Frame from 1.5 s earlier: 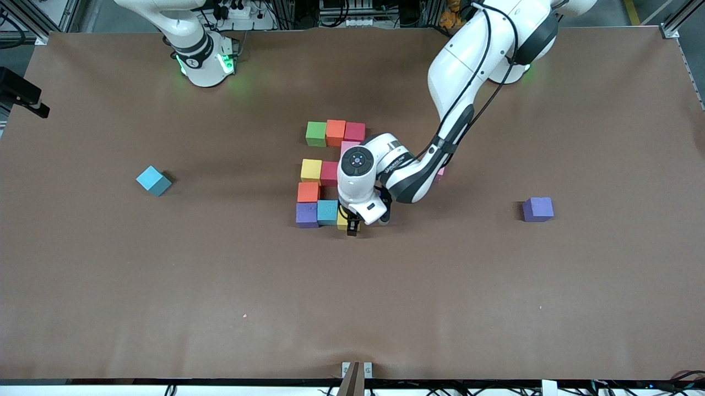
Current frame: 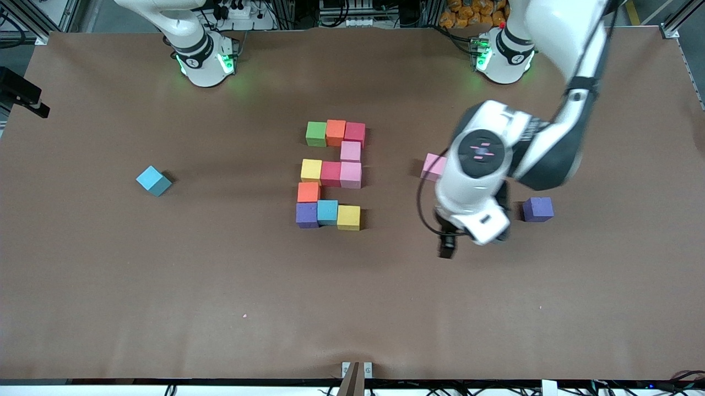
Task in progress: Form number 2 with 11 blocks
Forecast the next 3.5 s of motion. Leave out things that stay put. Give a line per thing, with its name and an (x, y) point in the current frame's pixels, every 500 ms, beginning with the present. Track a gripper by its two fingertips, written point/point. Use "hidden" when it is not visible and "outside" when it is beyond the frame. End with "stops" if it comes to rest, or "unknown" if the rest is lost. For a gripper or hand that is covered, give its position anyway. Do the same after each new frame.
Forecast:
robot's left gripper: (443, 250)/(445, 214) (492, 241)/(501, 204) (513, 201)/(530, 166) (535, 155)/(564, 129) (570, 142)/(611, 129) (571, 138)/(616, 130) stops

